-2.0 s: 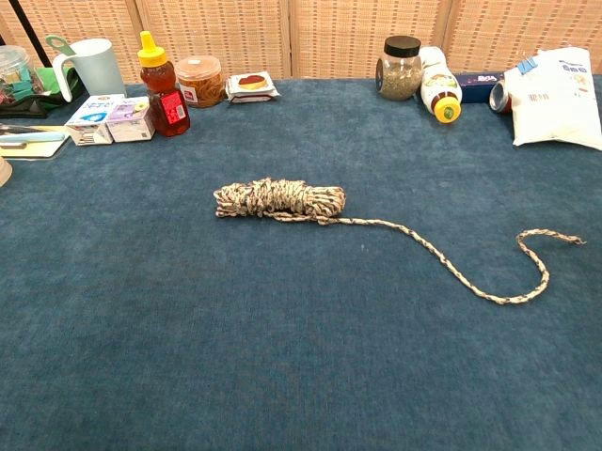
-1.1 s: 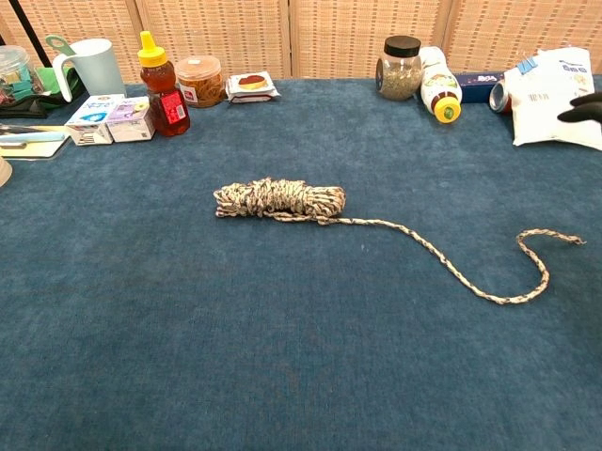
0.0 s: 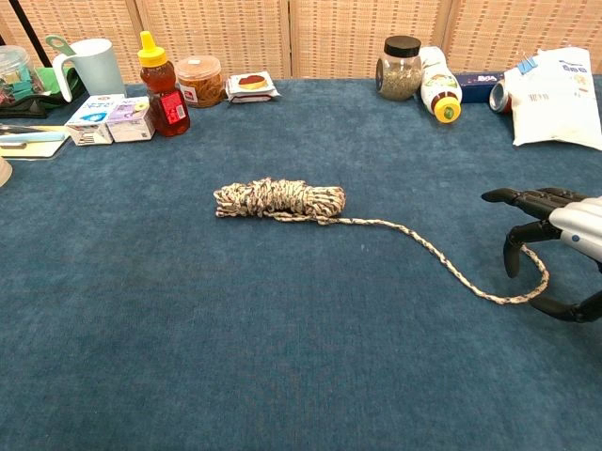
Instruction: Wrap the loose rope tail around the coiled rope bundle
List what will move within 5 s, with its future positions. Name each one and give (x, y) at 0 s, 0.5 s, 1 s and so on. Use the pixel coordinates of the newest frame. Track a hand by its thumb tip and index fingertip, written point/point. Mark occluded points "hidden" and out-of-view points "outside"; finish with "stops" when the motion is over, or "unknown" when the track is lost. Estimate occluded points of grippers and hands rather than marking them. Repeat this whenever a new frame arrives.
left robot hand: outside outside outside outside outside outside outside (67, 188)/(118, 72) (163, 195)/(215, 96) (219, 209)/(269, 121) (245, 219)/(292, 141)
right robot hand: (531, 301)/(512, 275) (524, 304)/(511, 286) (516, 303)/(508, 291) (516, 305)/(510, 296) (516, 307)/(511, 298) (518, 302)/(514, 294) (519, 289)/(519, 282) (522, 281)/(523, 274) (523, 278)/(524, 272) stops

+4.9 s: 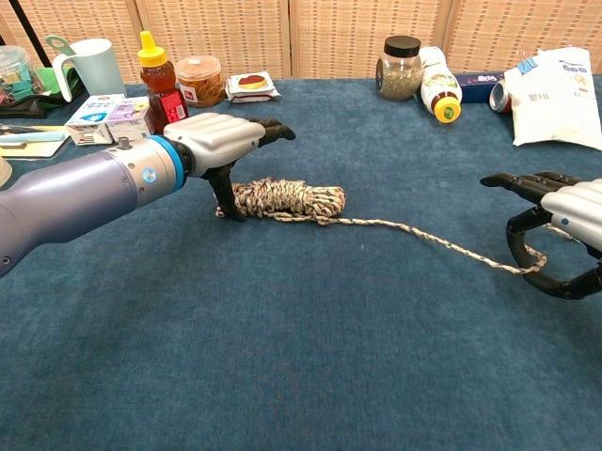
coiled rope bundle with loose tail: (297, 203) (297, 203) (293, 194) (310, 171) (348, 167) (375, 172) (368, 175) (365, 183) (358, 190) (347, 190) (345, 175)
left robot hand: (244, 219)/(293, 137) (254, 216)/(285, 168) (256, 202)/(277, 170) (274, 177)/(292, 148) (309, 170)/(328, 141) (335, 179)/(357, 151) (332, 186)/(355, 157) (330, 192)/(354, 164) (326, 199)/(352, 169) (314, 199)/(342, 169) (309, 186)/(336, 154)
right robot hand: (525, 274)/(526, 268) (526, 273)/(527, 266) (524, 273)/(525, 266) (509, 259)/(509, 250) (471, 218)/(471, 209) (407, 127)/(405, 113) (373, 54)/(373, 42) (334, 15)/(333, 7) (337, 0)/(336, 0) (363, 5)/(363, 3) (389, 34)/(391, 25)

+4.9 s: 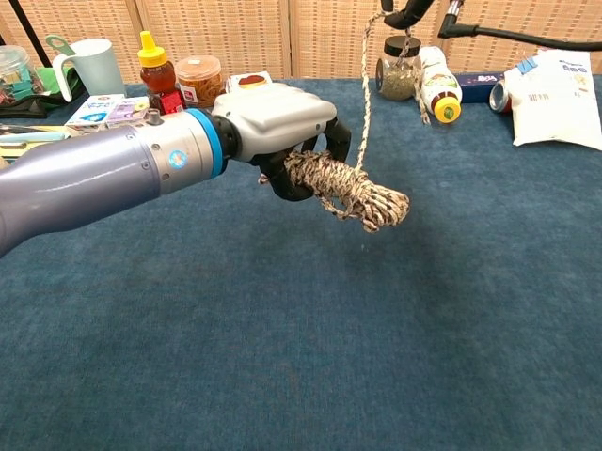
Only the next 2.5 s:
coiled rope bundle with loose tail: (344, 184) (346, 150) (353, 93) (358, 54) (359, 44) (359, 39)
left robot hand: (309, 194)/(337, 163) (309, 165)/(336, 128) (319, 112)/(338, 68) (327, 74)/(340, 28) (329, 63)/(340, 17) (329, 58)/(340, 12)
right robot hand: (387, 20)/(388, 11) (397, 72)/(397, 63) (392, 120)/(392, 111) (394, 163)/(395, 155) (405, 194)/(406, 186) (411, 207)/(410, 198)

